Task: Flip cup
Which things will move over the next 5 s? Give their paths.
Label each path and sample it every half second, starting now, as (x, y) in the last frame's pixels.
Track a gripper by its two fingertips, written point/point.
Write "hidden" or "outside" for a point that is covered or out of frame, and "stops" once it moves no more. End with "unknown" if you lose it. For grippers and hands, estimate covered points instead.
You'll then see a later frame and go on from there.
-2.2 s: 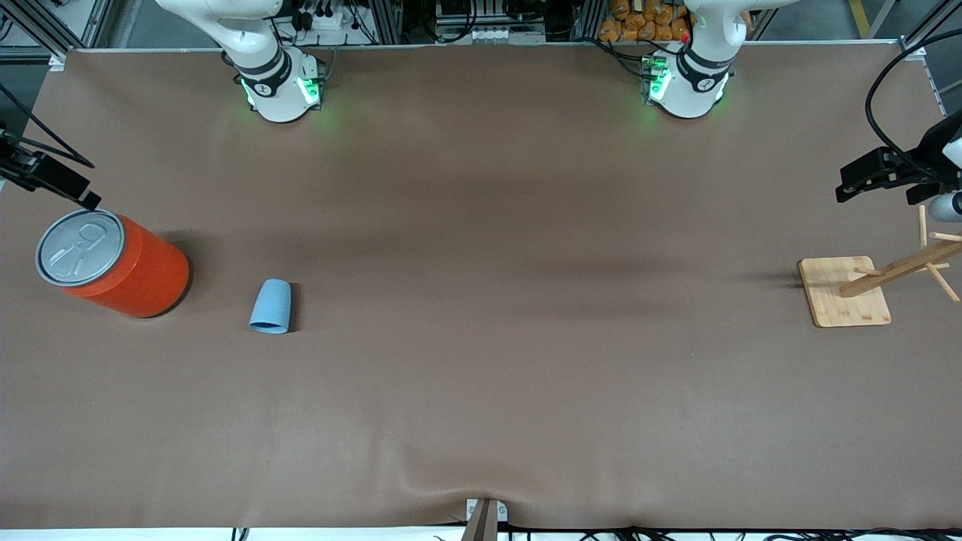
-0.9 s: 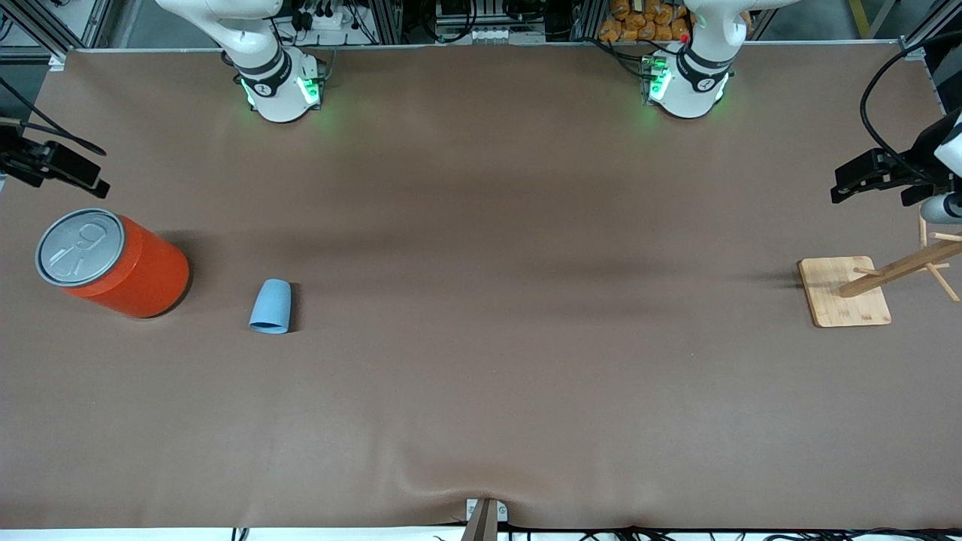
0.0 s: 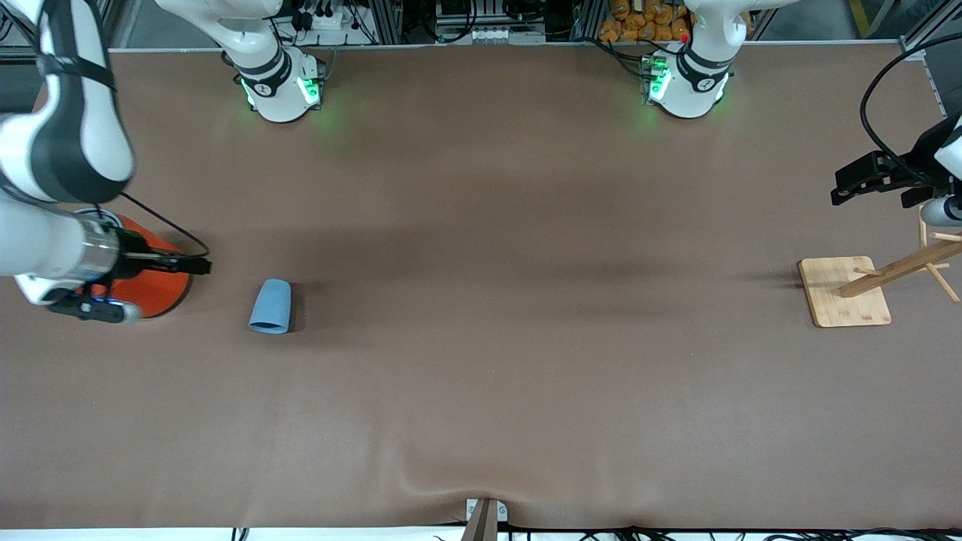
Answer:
light blue cup: (271, 307) (271, 307) (271, 307) (271, 308) (272, 310) (283, 311) (360, 309) (407, 294) (444, 276) (470, 262) (487, 253)
robot's left gripper: (835, 200)/(900, 202) (846, 201)/(909, 200) (887, 210)/(946, 202) (864, 242)/(916, 232) (849, 268)/(899, 260) (843, 260)/(896, 252) (837, 264)/(891, 257) (838, 266)/(892, 257) (837, 269)/(891, 260) (836, 274)/(889, 264) (786, 294)/(836, 280)
robot's right gripper: (160, 259)/(205, 266) (244, 278)/(285, 278) (242, 283)/(283, 281) (241, 298)/(281, 296) (249, 307)/(287, 304) (254, 314)/(286, 310) (319, 316)/(353, 303) (426, 277)/(454, 253) (433, 274)/(459, 249) (441, 268)/(466, 243) (459, 256)/(479, 229)

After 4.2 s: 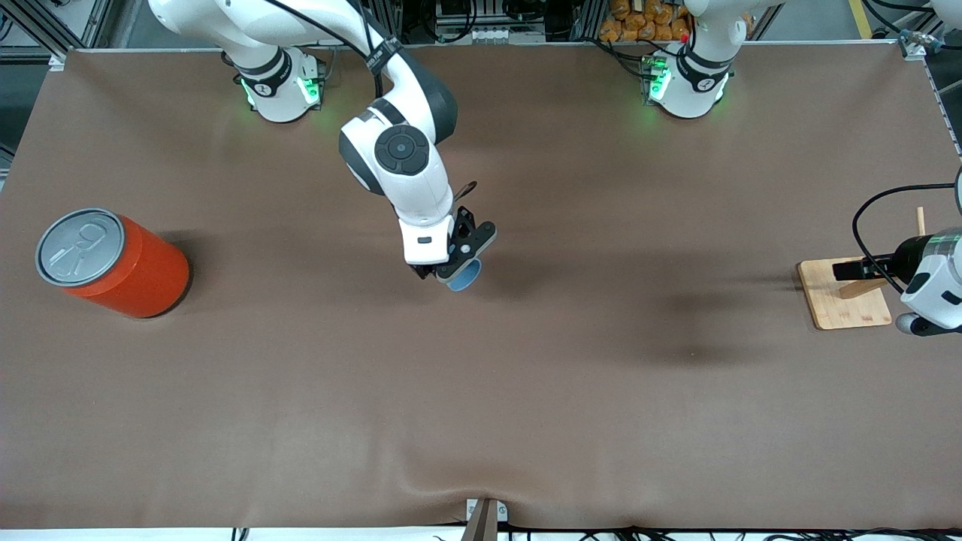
light blue cup: (461, 267) (478, 258) (494, 248) (513, 239) (514, 241) (515, 242) (516, 243) (516, 238) stops
robot's left gripper: (837, 271)/(891, 262) (812, 288)/(863, 275) (799, 294)/(848, 279) (817, 291)/(867, 277) (816, 291)/(866, 277) (815, 291)/(859, 276) (789, 285)/(832, 272) (706, 280)/(743, 276) (590, 269)/(619, 271) (516, 237)/(547, 242) (508, 234)/(537, 237)
robot's right gripper: (434, 273)/(461, 248) (447, 263)/(471, 237) (474, 257)/(488, 229) (510, 252)/(515, 226) (517, 243)/(520, 218) (515, 250)/(520, 222) (514, 249)/(522, 219) (466, 216)/(488, 182) (292, 295)/(340, 265) (121, 316)/(183, 301) (94, 254)/(147, 268)

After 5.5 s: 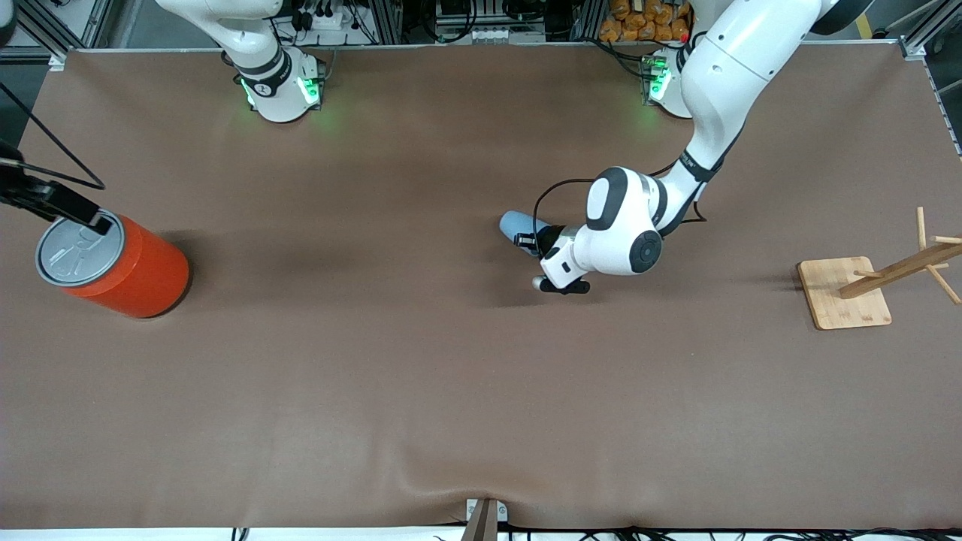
light blue cup: (523, 230) (551, 255) hidden hidden hidden (712, 337) stops
robot's left gripper: (514, 240)/(522, 241) (535, 256)/(537, 256) (624, 312)/(626, 311) (703, 337)/(706, 336) (696, 355)/(710, 349) (716, 353)/(759, 332) (778, 275)/(833, 263) (827, 187)/(887, 189) (797, 170)/(861, 178) (809, 177)/(873, 180) (807, 176)/(871, 179)
robot's right gripper: (57, 216)/(105, 228) (39, 199)/(93, 209) (23, 179)/(79, 191) (9, 179)/(70, 182) (12, 177)/(72, 180) (13, 178)/(74, 181) (13, 178)/(74, 181) (8, 177)/(72, 180) stops

